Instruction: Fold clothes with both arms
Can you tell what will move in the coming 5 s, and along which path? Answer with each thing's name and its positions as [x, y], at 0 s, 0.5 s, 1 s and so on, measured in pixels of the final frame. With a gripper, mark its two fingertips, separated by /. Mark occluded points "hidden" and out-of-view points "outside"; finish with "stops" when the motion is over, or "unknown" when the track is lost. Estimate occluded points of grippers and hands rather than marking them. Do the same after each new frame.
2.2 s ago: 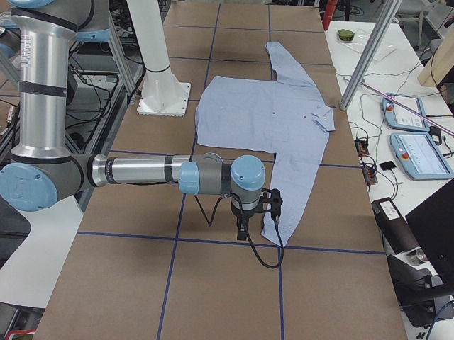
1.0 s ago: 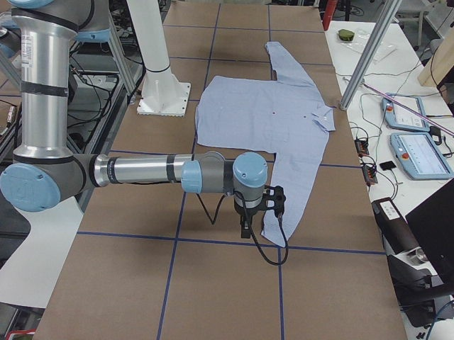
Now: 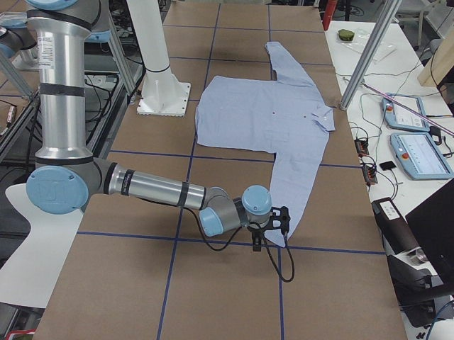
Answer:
robot's right gripper: [257, 222]/[256, 245] [266, 226]/[268, 248] [267, 227]/[268, 247] [266, 229]/[267, 244] [265, 230]/[266, 243] [264, 236]/[264, 239] [265, 233]/[265, 233] [267, 223]/[267, 223] [265, 229]/[265, 234] [265, 229]/[265, 237] [267, 230]/[267, 238]

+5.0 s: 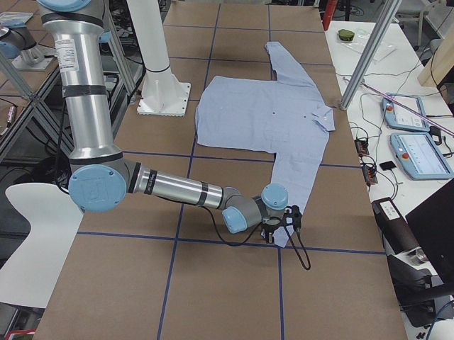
light blue long-sleeved shirt: [273, 127] [273, 127] [273, 127] [273, 127] [273, 127] [273, 127] [272, 125] [270, 119] [268, 113] stops
robot's right gripper: [267, 230]/[267, 238] [266, 233]/[266, 241] [265, 233]/[265, 242] [264, 232]/[265, 241] [264, 234]/[265, 238] [267, 232]/[267, 232] [279, 206]/[279, 207] [289, 142]/[289, 142] [292, 94]/[292, 94] [294, 79]/[294, 80] [289, 81]/[290, 81]

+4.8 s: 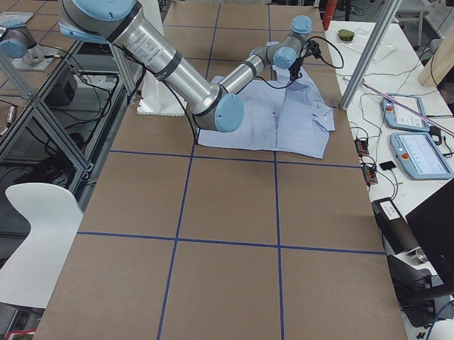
robot's left gripper: outside outside outside outside outside/[263, 4] [261, 16]/[264, 19] [261, 30]/[265, 33] [267, 37]/[271, 40] [268, 41]/[272, 44] stops
robot's right gripper: [292, 80]/[292, 80] [287, 83]/[287, 83] [282, 77]/[287, 83] [279, 68]/[285, 78] [278, 77]/[282, 87] [273, 94]/[279, 105] [267, 109]/[274, 123] [259, 115]/[266, 130] stops

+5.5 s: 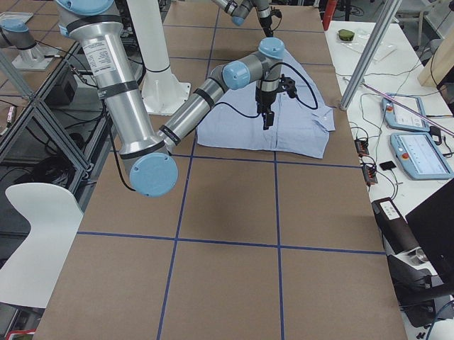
robot's left gripper: [270, 44]/[270, 45] [271, 42]/[271, 42] [280, 39]/[280, 39] [287, 45]/[287, 45] [295, 59]/[295, 59] [290, 73]/[291, 73] [283, 91]/[283, 91] [262, 111]/[263, 111] [256, 111]/[261, 113] [255, 103]/[261, 105] [254, 78]/[258, 81]
robot's right gripper: [259, 114]/[265, 129] [259, 115]/[265, 130] [253, 123]/[258, 139] [248, 139]/[252, 156] [245, 146]/[249, 163] [246, 150]/[249, 167] [247, 151]/[250, 169] [247, 151]/[250, 169] [248, 151]/[250, 169] [250, 142]/[252, 160] [243, 129]/[241, 146]

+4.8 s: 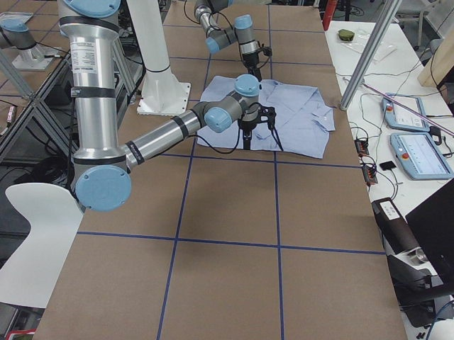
robot's left gripper: [255, 87]/[259, 91] [253, 64]/[255, 68] [253, 59]/[255, 63] stops
robot's right gripper: [248, 132]/[247, 150] [231, 128]/[229, 144] [214, 129]/[211, 143] [207, 133]/[204, 147] [204, 135]/[201, 148] [202, 138]/[201, 147] [202, 138]/[200, 147] [201, 141]/[200, 147] [200, 140]/[199, 146] [199, 143]/[199, 143] [200, 138]/[200, 138]

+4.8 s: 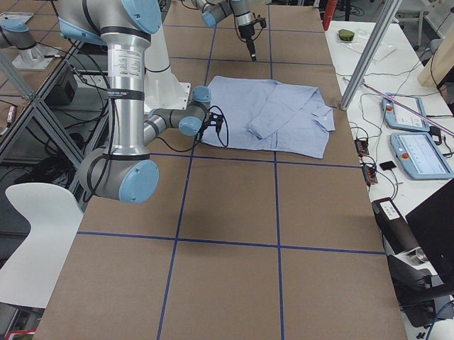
robot's left gripper: [252, 58]/[254, 62] [246, 60]/[247, 66] [232, 68]/[233, 75] [225, 72]/[224, 80] [224, 73]/[222, 81] [223, 75]/[222, 82] stops
robot's right gripper: [199, 141]/[199, 141] [201, 135]/[201, 135] [203, 132]/[203, 132] [204, 129]/[204, 130] stops

